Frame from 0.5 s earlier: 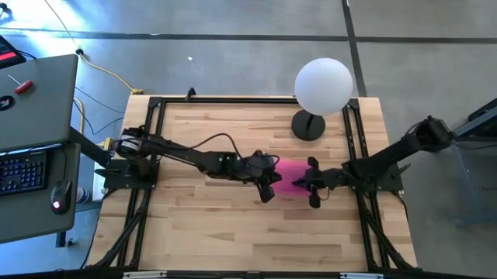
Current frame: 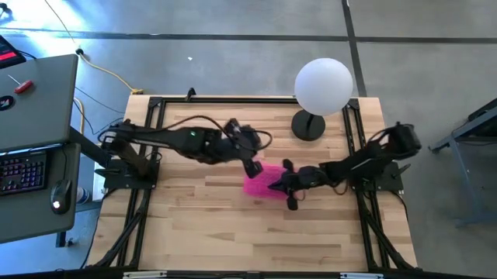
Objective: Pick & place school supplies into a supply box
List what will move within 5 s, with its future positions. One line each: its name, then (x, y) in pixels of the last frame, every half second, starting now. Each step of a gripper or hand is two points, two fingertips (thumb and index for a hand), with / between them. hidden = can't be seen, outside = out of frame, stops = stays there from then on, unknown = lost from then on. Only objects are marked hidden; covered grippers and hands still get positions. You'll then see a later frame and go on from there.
robot's left gripper: (262, 142)/(264, 146) (207, 130)/(210, 132) (182, 145)/(184, 147) (191, 170)/(190, 174) (189, 166)/(188, 169) (192, 178)/(191, 181) (194, 188)/(193, 191) (194, 186)/(193, 190) (194, 185)/(193, 189) stops
robot's right gripper: (272, 188)/(272, 188) (265, 191)/(265, 191) (305, 171)/(305, 171) (316, 169)/(316, 169) (317, 171)/(317, 171) (316, 171)/(316, 171) (316, 168)/(316, 168) (317, 177)/(317, 177) stops

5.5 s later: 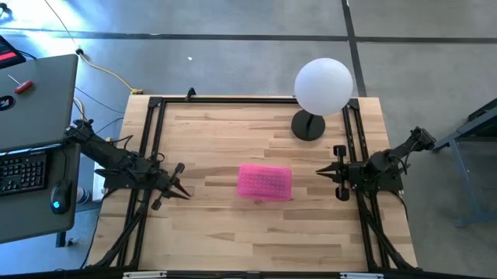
gloved human hand: outside outside outside outside outside outside outside outside (38, 195)/(54, 186) (54, 188)/(64, 181) (54, 190)/(66, 183)

